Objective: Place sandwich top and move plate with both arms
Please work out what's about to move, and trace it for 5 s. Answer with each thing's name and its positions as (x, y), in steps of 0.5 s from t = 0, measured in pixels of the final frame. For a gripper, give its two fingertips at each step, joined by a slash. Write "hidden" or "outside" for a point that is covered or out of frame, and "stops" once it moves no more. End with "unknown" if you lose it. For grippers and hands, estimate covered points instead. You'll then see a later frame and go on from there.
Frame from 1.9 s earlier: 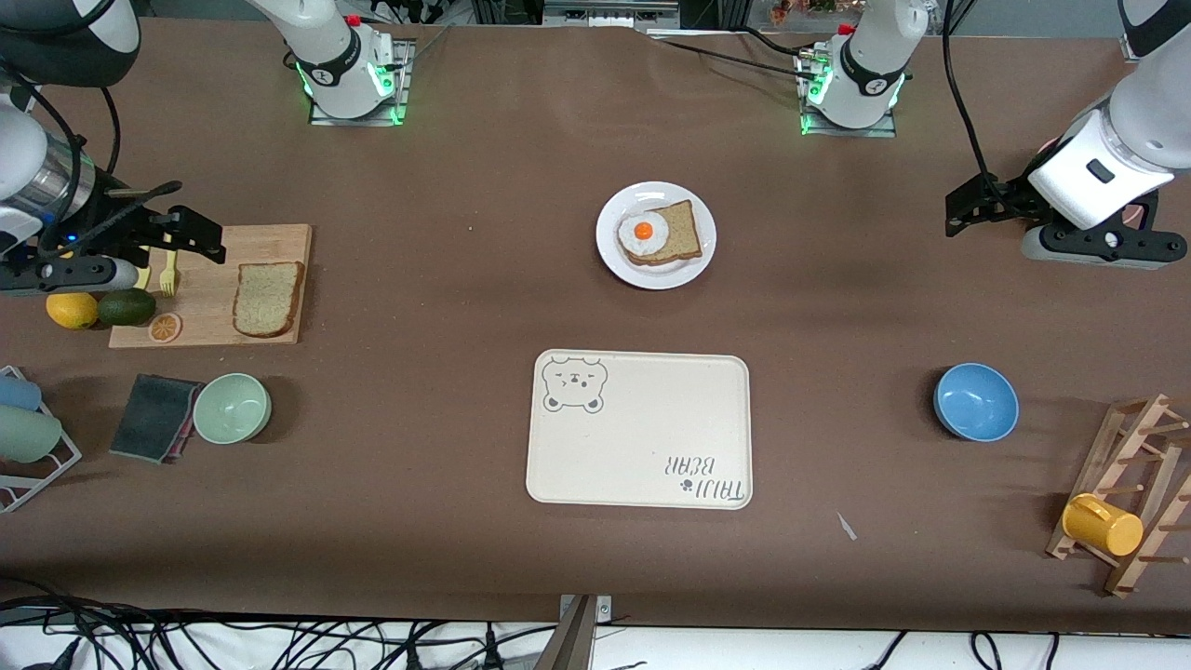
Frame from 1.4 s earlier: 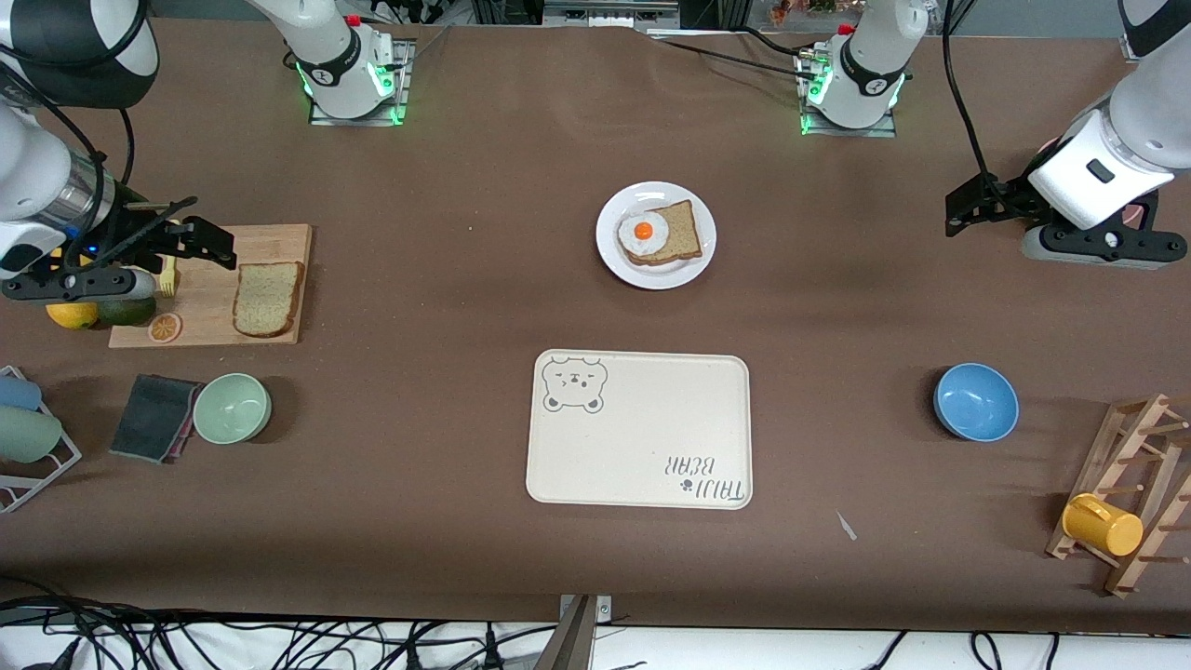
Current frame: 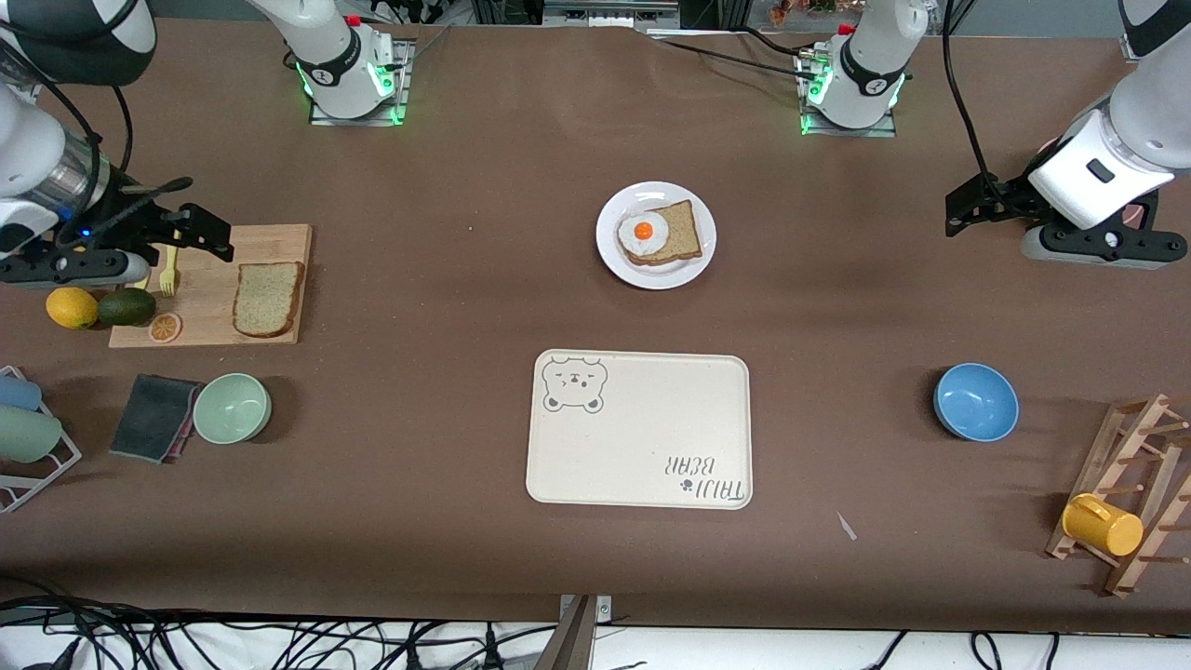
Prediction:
robot's right gripper: (159, 259)/(227, 256) (150, 243)/(220, 239) (179, 265)/(243, 262) (227, 296)/(282, 295) (247, 301)/(299, 304) (265, 295)/(313, 300) (263, 295)/(308, 301) (275, 298)/(308, 302) (278, 298)/(301, 301) stops

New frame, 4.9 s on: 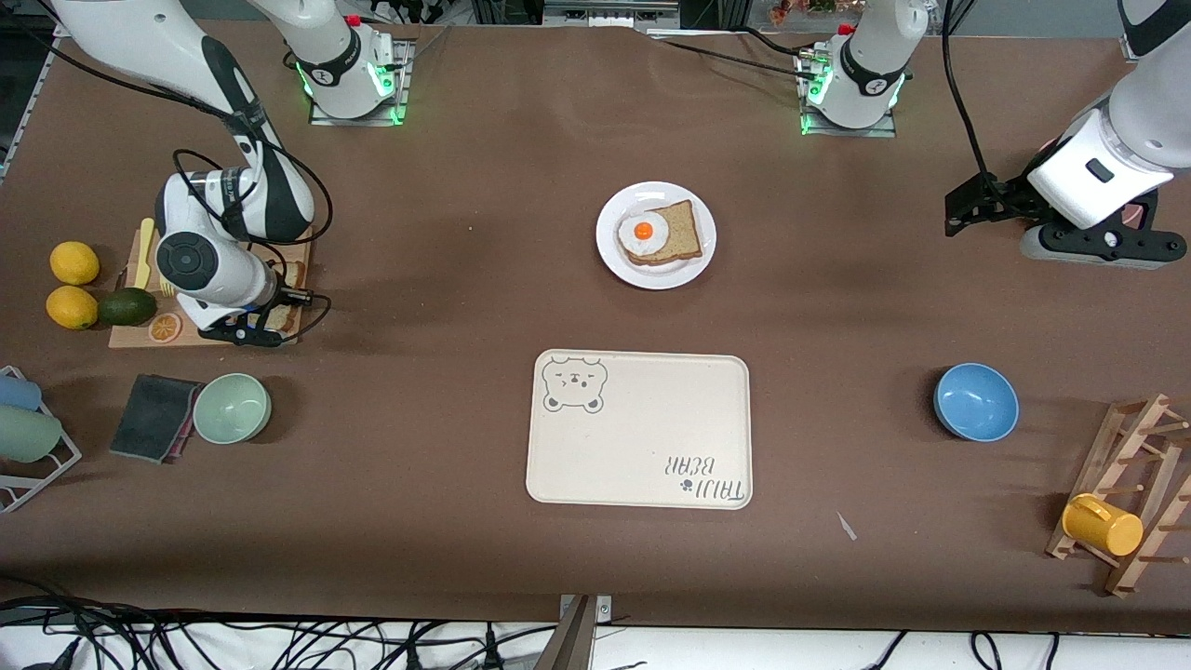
plain bread slice: (268, 298) (268, 298) (268, 298) (269, 307) (296, 316) (409, 307) (534, 269) (610, 235) (629, 223) stops
robot's right gripper: (280, 298)/(296, 301) (286, 299)/(290, 300) (286, 299)/(290, 300) (282, 305)/(287, 306) (299, 316)/(305, 317) (435, 306)/(440, 307) (558, 251)/(563, 252) (636, 227)/(640, 229) (652, 217)/(657, 219) (648, 224)/(652, 226) (645, 223)/(663, 231)

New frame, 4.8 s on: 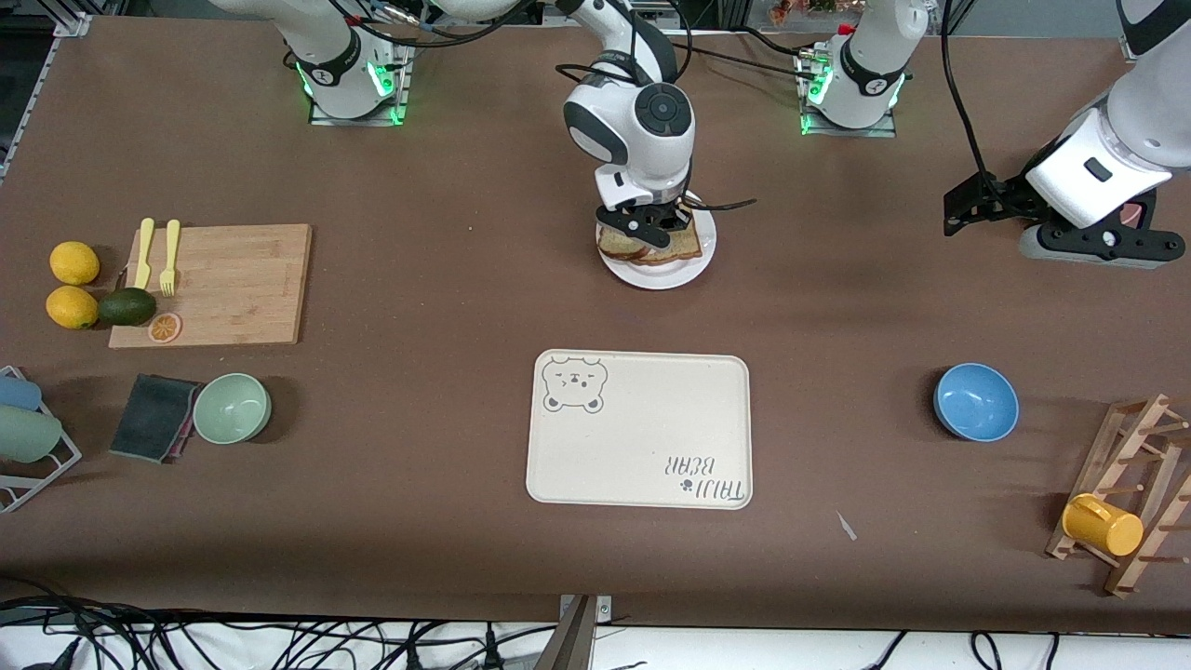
robot's left gripper: (949, 228)/(1022, 235) (950, 228)/(1024, 235) (937, 218)/(1008, 226) (845, 242)/(893, 258) (781, 264)/(814, 285) (734, 266)/(762, 290) (718, 264)/(740, 290) (696, 251)/(713, 276) (695, 255)/(705, 270) (692, 258)/(699, 268) (688, 264)/(691, 268)
robot's right gripper: (648, 226)/(654, 229) (640, 219)/(677, 236) (604, 244)/(648, 266) (467, 297)/(519, 314) (325, 300)/(386, 308) (253, 261)/(318, 266) (194, 239)/(263, 240) (149, 234)/(219, 235) (142, 238)/(213, 240) (130, 239)/(203, 242) (129, 247)/(202, 250)

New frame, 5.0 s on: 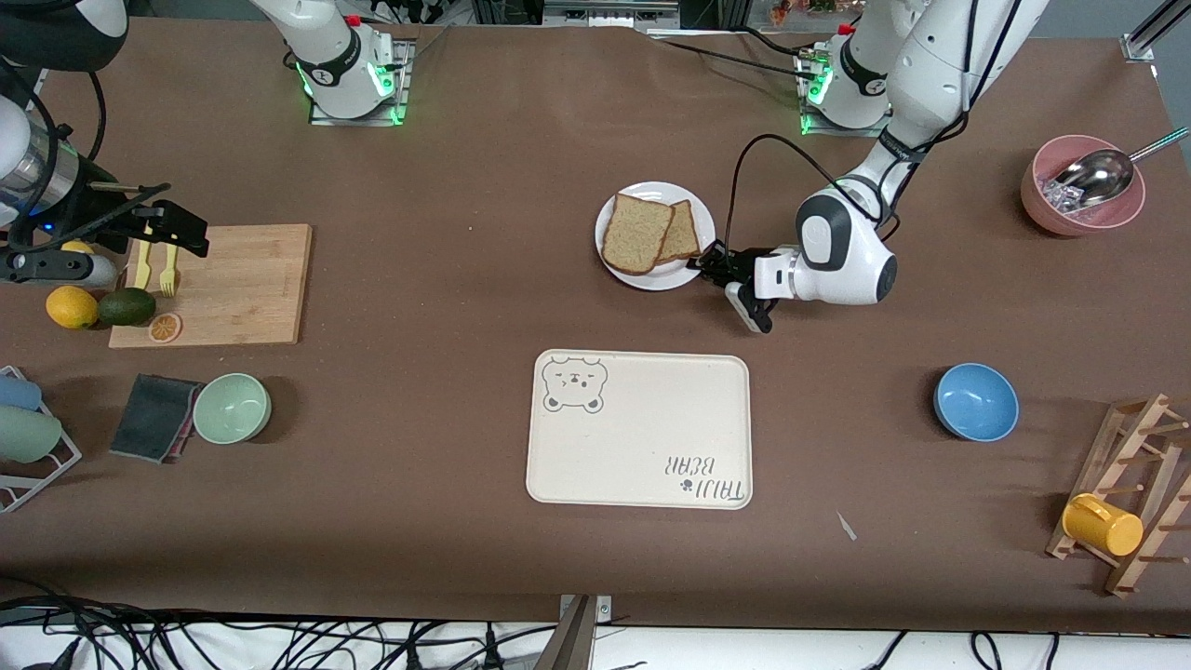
plain bread slice: (636, 233) (637, 274) (638, 315) (634, 362) (616, 412) (609, 425) stops
white round plate: (655, 234) (656, 272) (658, 310) (654, 353) (636, 400) (629, 414) stops
darker bread slice: (663, 233) (667, 268) (671, 304) (668, 346) (649, 393) (642, 407) stops
robot's left gripper: (688, 264)/(691, 268) (687, 273)/(688, 274) (708, 309)/(709, 311) (704, 373)/(705, 375) (681, 425)/(682, 425) (676, 428)/(679, 430) (678, 429)/(694, 444) (690, 407)/(714, 428) (752, 383)/(787, 407) (834, 337)/(887, 356) (896, 272)/(968, 292)

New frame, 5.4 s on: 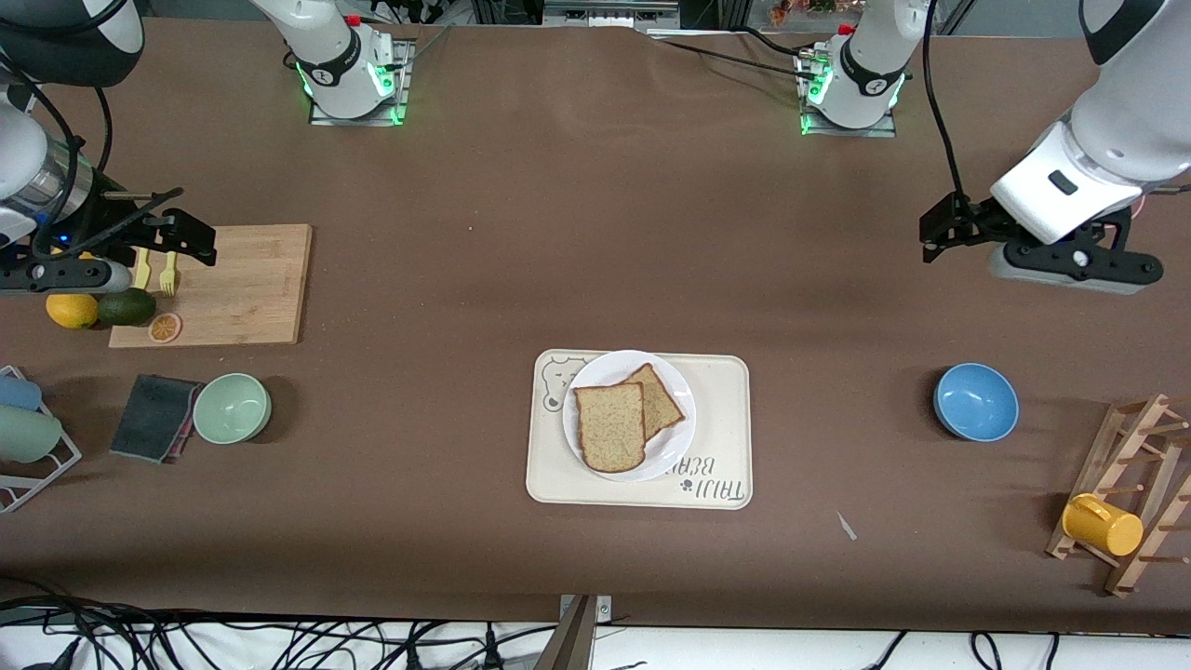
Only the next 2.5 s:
robot's left gripper: (927, 255)/(1005, 266) (928, 234)/(1003, 240) stops

